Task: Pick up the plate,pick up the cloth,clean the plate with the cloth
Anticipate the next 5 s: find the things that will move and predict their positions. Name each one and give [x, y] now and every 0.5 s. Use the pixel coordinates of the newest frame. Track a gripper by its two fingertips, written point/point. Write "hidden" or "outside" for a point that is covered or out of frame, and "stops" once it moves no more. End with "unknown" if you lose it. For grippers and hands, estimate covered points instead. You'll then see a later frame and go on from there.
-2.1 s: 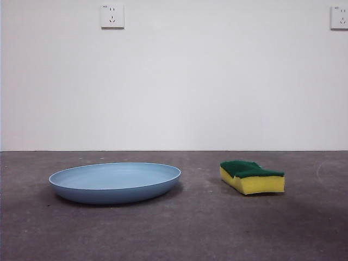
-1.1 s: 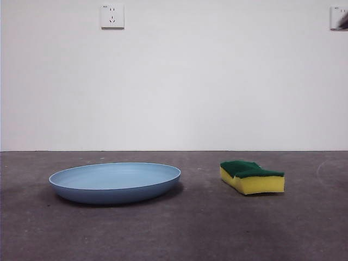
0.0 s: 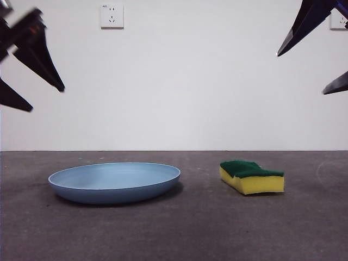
blue plate: [115, 183] [115, 183] [115, 183] [119, 184] [118, 167] [114, 130] [110, 118] [110, 118] [120, 116] [151, 105] [149, 109]
green and yellow sponge: [252, 177] [252, 177] [252, 177] [252, 177] [252, 177] [252, 177] [253, 178] [248, 152] [227, 111] [164, 85] [143, 103]
left gripper: [63, 91]/[32, 110] [85, 135]/[53, 147] [81, 172]/[48, 180] [73, 181]/[63, 182] [72, 159]/[67, 160] [70, 117]/[65, 118] [66, 105]/[61, 106] [66, 105]/[61, 106] [75, 104]/[71, 105] [103, 101]/[99, 102] [101, 99]/[96, 100]
right gripper: [277, 55]/[323, 93] [281, 63]/[328, 100] [283, 67]/[331, 104] [283, 67]/[331, 105] [269, 66]/[317, 95] [240, 109]/[287, 120] [232, 171]/[269, 171] [239, 148]/[257, 147] [228, 104]/[233, 105] [165, 79]/[170, 81] [146, 99]/[151, 100]

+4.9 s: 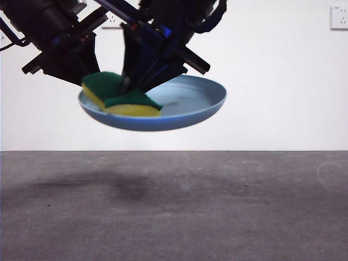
blue plate: [152, 103] [141, 125] [162, 101] [156, 119] [136, 130] [119, 164] [121, 184] [130, 184] stops
green and yellow sponge: [121, 96] [197, 119] [134, 91] [210, 116] [167, 104] [223, 39] [273, 46] [252, 135] [254, 169] [255, 181] [255, 181]
left gripper: [105, 95]/[101, 96] [91, 108]/[86, 109] [111, 95]/[107, 97] [105, 102]/[101, 103] [92, 108]/[88, 109] [79, 144]/[74, 144] [89, 177]/[60, 179] [106, 51]/[69, 75] [95, 37]/[56, 61] [81, 38]/[51, 56] [59, 51]/[52, 53]
right gripper: [123, 92]/[128, 94] [201, 113]/[205, 113] [129, 87]/[135, 88] [209, 112]/[214, 113] [165, 100]/[170, 101] [221, 32]/[226, 33] [272, 40]/[277, 40] [248, 131]/[255, 131] [227, 170]/[267, 169] [228, 141]/[268, 141] [251, 63]/[258, 64]

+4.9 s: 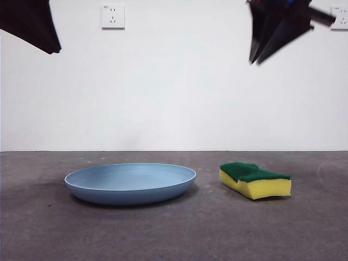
left gripper: [59, 51]/[52, 53] outside outside [30, 52]/[27, 58] [30, 52]/[27, 59] outside outside outside outside outside outside
right gripper: [251, 63]/[258, 64] outside outside [264, 41]/[266, 45] stops

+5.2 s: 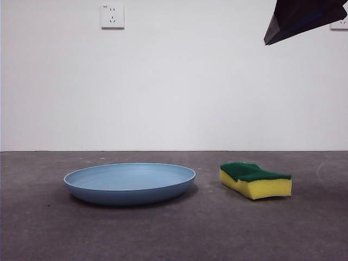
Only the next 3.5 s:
right gripper: [264, 41]/[266, 45] [291, 17]/[294, 21] outside outside outside outside outside outside

